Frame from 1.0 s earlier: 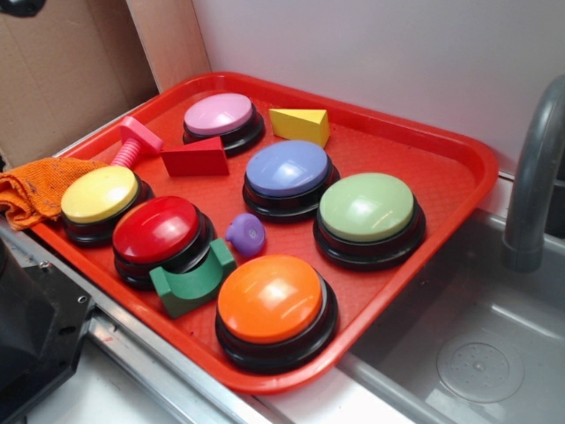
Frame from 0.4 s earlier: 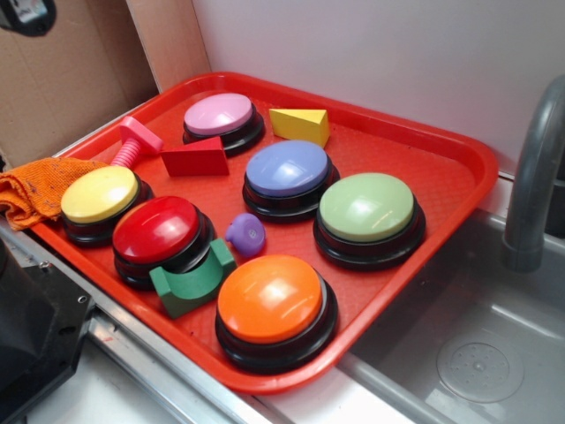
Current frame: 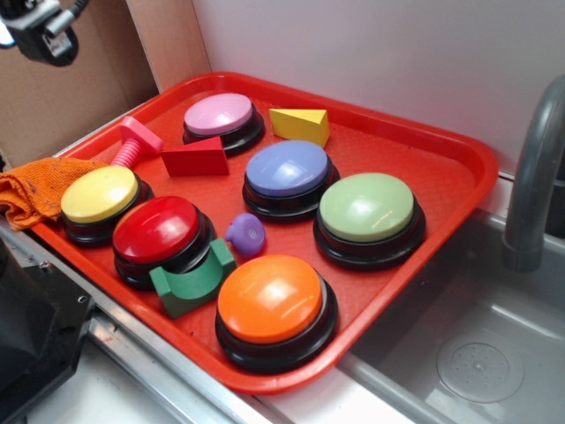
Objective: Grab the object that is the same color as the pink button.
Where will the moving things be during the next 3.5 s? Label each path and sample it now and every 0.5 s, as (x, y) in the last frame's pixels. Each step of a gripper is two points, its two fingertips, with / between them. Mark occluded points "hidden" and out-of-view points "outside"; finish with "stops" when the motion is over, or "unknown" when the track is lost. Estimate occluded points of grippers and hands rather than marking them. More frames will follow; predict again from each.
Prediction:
pink toy bolt: (135, 142) (135, 142) (135, 142) (135, 142) (134, 142) (135, 142) (130, 117) (121, 56)
robot's right gripper: (16, 45)/(63, 58) (38, 82)/(90, 90) (66, 118)/(119, 127) (88, 139)/(139, 151) (107, 146)/(156, 157) (120, 153)/(150, 159) (114, 144)/(139, 148) (115, 63)/(140, 67)

